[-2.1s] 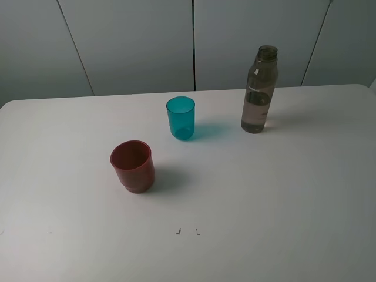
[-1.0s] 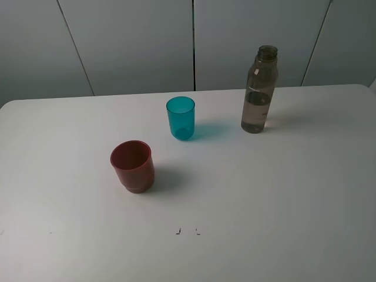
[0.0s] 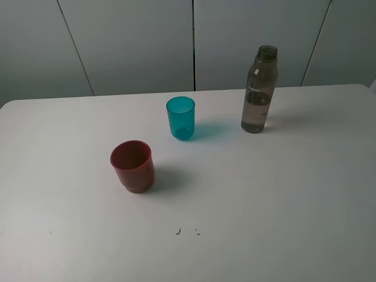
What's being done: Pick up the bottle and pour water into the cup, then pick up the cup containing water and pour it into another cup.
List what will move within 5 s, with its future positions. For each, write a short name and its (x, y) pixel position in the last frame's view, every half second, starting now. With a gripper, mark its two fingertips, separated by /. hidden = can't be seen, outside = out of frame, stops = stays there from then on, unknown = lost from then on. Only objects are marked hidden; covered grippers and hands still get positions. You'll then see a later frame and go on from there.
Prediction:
black robot gripper: outside outside (363, 83)/(375, 73) (309, 110)/(328, 97) (278, 127)/(299, 116) (256, 131)/(280, 123) (244, 124)/(270, 117) (241, 113)/(267, 106) (240, 108)/(267, 101) (238, 102)/(266, 96) (238, 95)/(266, 90)

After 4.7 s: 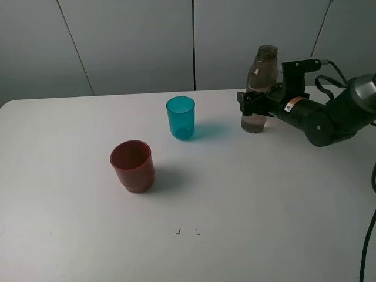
smoky transparent bottle: (259, 90) (259, 90) (261, 89) (262, 89) (251, 71) (237, 54) (223, 60) (216, 68) (213, 74) stops
black robot gripper: (238, 97)/(266, 92) (238, 94)/(266, 89) (241, 91)/(265, 87) (243, 91)/(265, 86) (232, 76)/(255, 69) (219, 62)/(243, 52) (206, 70)/(229, 56) (202, 79)/(223, 61) (203, 87)/(219, 64) (205, 91)/(215, 63) (208, 91)/(213, 62)

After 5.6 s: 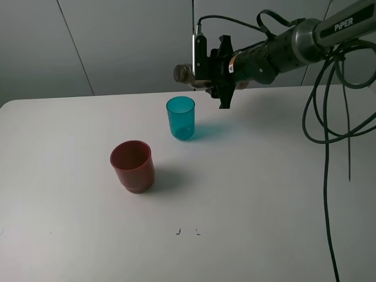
smoky transparent bottle: (212, 75) (212, 74) (213, 71) (213, 69) (216, 67) (216, 67) (216, 67) (215, 62) stops
black robot gripper: (210, 90)/(213, 60) (212, 90)/(211, 59) (214, 88)/(210, 57) (216, 87)/(209, 56) (219, 86)/(210, 55) (221, 85)/(210, 56) (221, 85)/(210, 56) (220, 81)/(209, 51) stops

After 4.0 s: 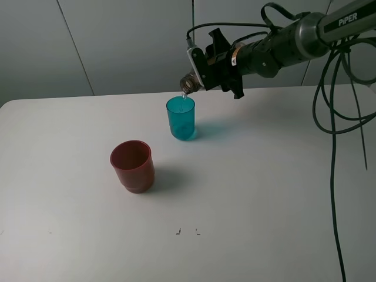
smoky transparent bottle: (215, 62) (215, 62) (214, 62) (214, 60) (214, 58) (213, 56) stops
black robot gripper: (220, 80)/(209, 51) (220, 80)/(208, 51) (220, 79)/(208, 51) (220, 78)/(207, 49) (219, 76)/(207, 47) (219, 74)/(206, 45) (220, 73)/(205, 46) (221, 72)/(204, 46) (221, 72)/(204, 46) (220, 72)/(204, 46) (218, 71)/(204, 45)

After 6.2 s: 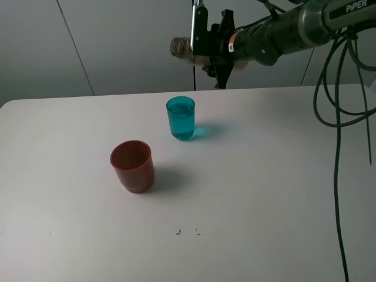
smoky transparent bottle: (210, 54) (228, 50) (249, 63) (270, 67) (278, 78) (281, 73) (279, 80) stops
black robot gripper: (206, 70)/(211, 39) (214, 62)/(233, 43) (230, 70)/(253, 60) (249, 73)/(273, 67) (258, 82)/(281, 77) (261, 77)/(284, 72) (259, 83)/(281, 78) (257, 83)/(283, 78) (261, 95)/(291, 88) (272, 119)/(301, 108) (252, 137)/(281, 116)

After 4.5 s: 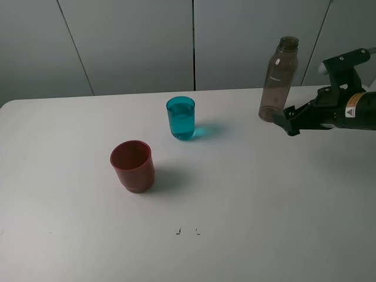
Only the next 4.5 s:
black robot gripper: (273, 118)/(302, 107) (252, 136)/(281, 116) (232, 142)/(261, 117) (211, 135)/(237, 111) (193, 134)/(218, 110) (186, 132)/(210, 109) (179, 130)/(203, 107) (173, 128)/(197, 105) (172, 127)/(194, 104) (170, 126)/(193, 104)

